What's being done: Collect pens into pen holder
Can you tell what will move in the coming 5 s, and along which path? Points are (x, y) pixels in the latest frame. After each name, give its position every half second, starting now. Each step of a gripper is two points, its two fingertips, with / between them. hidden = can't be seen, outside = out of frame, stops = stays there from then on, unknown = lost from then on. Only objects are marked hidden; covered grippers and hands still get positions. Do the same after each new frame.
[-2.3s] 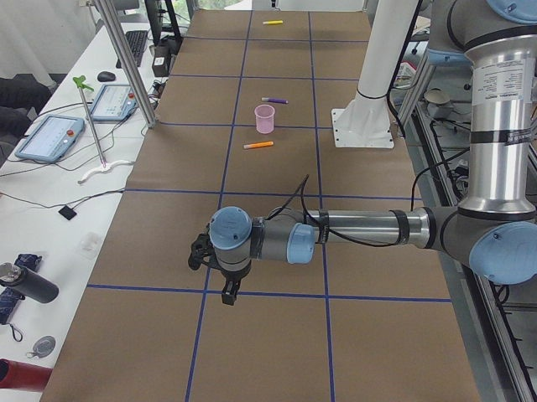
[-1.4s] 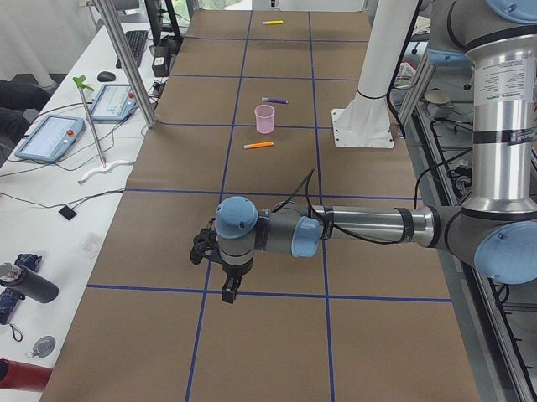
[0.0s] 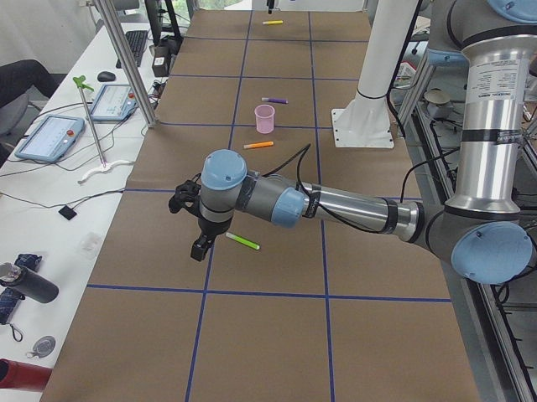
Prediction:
yellow pen: (273, 23) (273, 23) (273, 23) (273, 23) (273, 23) (268, 21) (257, 15) (247, 13) (244, 22) (241, 31) (246, 51)
robot's left gripper: (201, 257)/(218, 231) (200, 256)/(218, 231) (200, 255)/(218, 230) (200, 255)/(218, 230) (199, 255)/(218, 230) (200, 255)/(218, 230) (200, 254)/(218, 230) (196, 249)/(215, 226) (192, 245)/(213, 222) (196, 235)/(217, 215) (197, 227)/(219, 209)
robot's right gripper: (271, 16)/(269, 8) (272, 21)/(273, 14) (269, 24)/(269, 19) (270, 26)/(271, 21) (271, 26)/(271, 23) (270, 25)/(270, 24) (259, 21)/(259, 19) (244, 13)/(243, 12) (240, 20)/(239, 19) (239, 31)/(238, 30) (239, 55)/(238, 54)

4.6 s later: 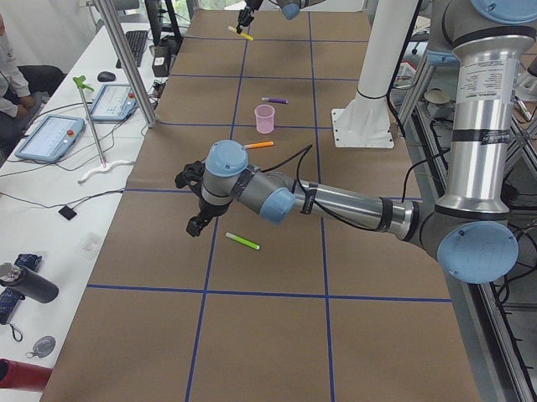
yellow pen: (241, 33) (247, 57) (254, 80) (258, 99) (260, 113) (262, 117) stops
green pen: (243, 241) (243, 241) (243, 241) (243, 241) (243, 241) (243, 241) (243, 241) (243, 241) (243, 241) (241, 231) (239, 213)
robot's left gripper: (197, 233)/(218, 214) (198, 225)/(219, 206) (199, 223)/(219, 205) (199, 224)/(219, 205) (199, 224)/(219, 205) (202, 222)/(220, 203) (213, 220)/(227, 200) (221, 235)/(233, 216) (224, 243)/(237, 226) (231, 238)/(236, 232) (233, 230)/(235, 227)
robot's right gripper: (238, 35)/(237, 35) (242, 62)/(241, 61) (253, 85)/(252, 84) (256, 96)/(255, 94) (258, 103)/(256, 99) (259, 101)/(254, 93) (245, 91)/(243, 82) (236, 64)/(237, 57) (236, 49)/(236, 42) stops

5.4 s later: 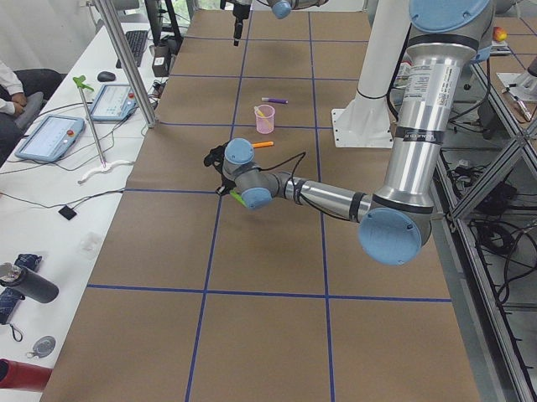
green pen: (237, 198) hidden hidden hidden (263, 114) (263, 116) hidden hidden hidden (263, 116) (263, 116)
robot's left gripper: (227, 191)/(230, 188) (220, 133)/(223, 131) (241, 88)/(244, 86) (254, 81)/(257, 79) (251, 88)/(254, 86) (246, 93)/(255, 87) (242, 98)/(257, 86) (231, 113)/(245, 100) (212, 129)/(225, 112) (210, 141)/(224, 124) (213, 137)/(228, 120)
robot's right gripper: (236, 48)/(236, 40) (236, 48)/(236, 40) (236, 48)/(235, 40) (236, 48)/(235, 40) (236, 48)/(235, 41) (236, 48)/(235, 41) (237, 51)/(238, 44) (242, 61)/(245, 53) (254, 79)/(257, 70) (264, 95)/(267, 85) (272, 103)/(274, 94)

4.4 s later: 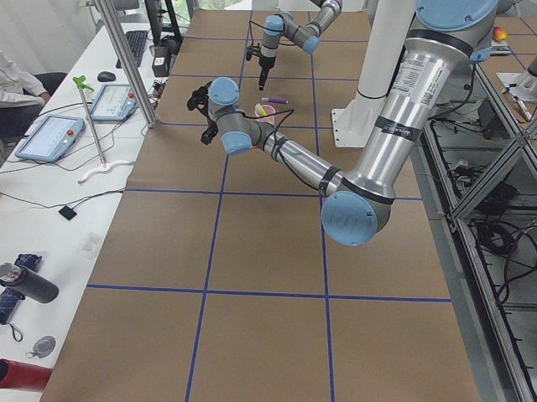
purple pen: (274, 100) (274, 100) (274, 100) (272, 99) (263, 92) (253, 85) (253, 83) (255, 89) (259, 101) (263, 114) hidden
robot's left gripper: (209, 141)/(223, 123) (212, 139)/(227, 122) (215, 136)/(230, 119) (216, 137)/(231, 120) (217, 141)/(232, 124) (221, 145)/(236, 128) (226, 149)/(240, 132) (226, 153)/(239, 136) (226, 153)/(239, 136) (227, 152)/(240, 135) (236, 155)/(243, 136)
robot's right gripper: (261, 91)/(264, 81) (270, 101)/(273, 92) (274, 105)/(276, 98) (274, 104)/(275, 101) (270, 100)/(271, 98) (253, 88)/(254, 87) (247, 84)/(248, 82) (256, 92)/(256, 90) (257, 99)/(258, 96) (259, 98)/(261, 90) (246, 87)/(250, 78)

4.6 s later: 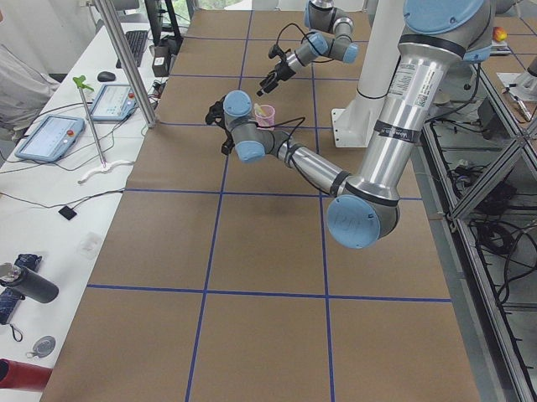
orange pen: hidden hidden hidden (258, 145) (258, 145) (258, 144) (254, 132) (251, 117) (253, 93) (252, 86) (250, 92)
robot's left gripper: (229, 151)/(241, 134) (238, 154)/(244, 136) (249, 146)/(248, 130) (253, 150)/(251, 138) (254, 151)/(253, 144) (254, 151)/(253, 146) (253, 148)/(253, 146) (244, 118)/(244, 115) (243, 87)/(245, 83) (248, 79)/(250, 76) (243, 88)/(246, 85)
robot's right gripper: (257, 96)/(260, 87) (242, 82)/(246, 73) (233, 58)/(236, 49) (232, 46)/(234, 38) (232, 44)/(233, 36) (232, 43)/(233, 35) (232, 43)/(233, 35) (231, 41)/(233, 33) (231, 37)/(232, 29) stops

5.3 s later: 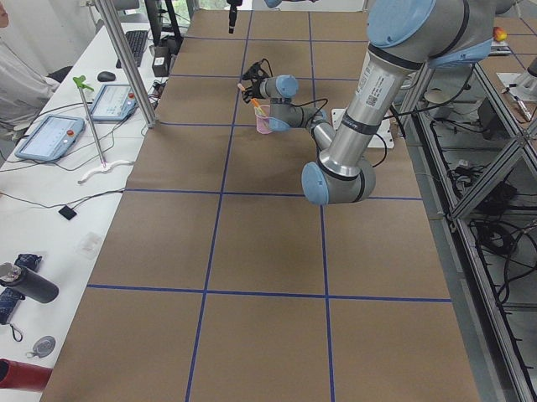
orange pen: (249, 96) (255, 104) (262, 111) hidden hidden hidden hidden (264, 115) stops
robot's left gripper: (243, 93)/(246, 91) (249, 96)/(251, 94) (253, 97)/(257, 93) (249, 105)/(261, 91) (238, 131)/(249, 117) (220, 167)/(233, 151) (204, 217)/(221, 199) (204, 286)/(222, 262) (227, 325)/(237, 293) (231, 320)/(236, 288) (225, 308)/(232, 277)
robot's right gripper: (231, 35)/(232, 27) (232, 35)/(232, 27) (232, 35)/(232, 27) (230, 31)/(230, 23) (233, 18)/(232, 10) (255, 11)/(252, 3) (274, 10)/(273, 3) stops

